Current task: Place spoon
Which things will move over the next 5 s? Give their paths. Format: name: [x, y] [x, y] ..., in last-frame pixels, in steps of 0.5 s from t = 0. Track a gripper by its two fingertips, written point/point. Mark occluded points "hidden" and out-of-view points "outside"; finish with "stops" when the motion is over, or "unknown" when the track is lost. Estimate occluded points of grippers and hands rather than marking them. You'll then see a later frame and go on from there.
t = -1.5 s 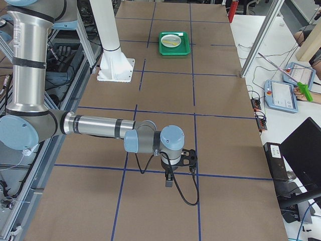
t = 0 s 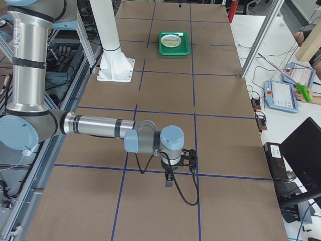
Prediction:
yellow plastic spoon: [171, 43] [171, 43] [171, 43] [171, 43] [171, 43] [171, 43] [171, 43] [171, 42] [172, 39] [175, 33] [178, 37]
robot's left gripper: [180, 6]/[179, 10] [179, 19]/[178, 23] [176, 31]/[176, 36] [174, 38]/[173, 43] [172, 42]/[171, 46] [171, 43]/[171, 47] [171, 44]/[170, 47] [171, 45]/[170, 46] [171, 42]/[171, 43] [175, 34]/[175, 35] [178, 37]/[178, 38]

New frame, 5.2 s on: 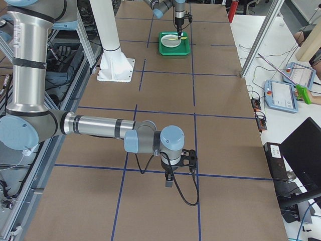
yellow plastic spoon: [179, 39] [176, 43] [173, 47] [171, 50] stops
robot's left gripper: [178, 40]/[178, 41] [173, 48]/[173, 49] [170, 52]/[170, 53] [170, 52]/[170, 53] [171, 50]/[171, 53] [175, 40]/[176, 44] [180, 26]/[181, 30] [181, 9]/[180, 13] outside/[174, 3] outside/[173, 1] outside/[172, 0]

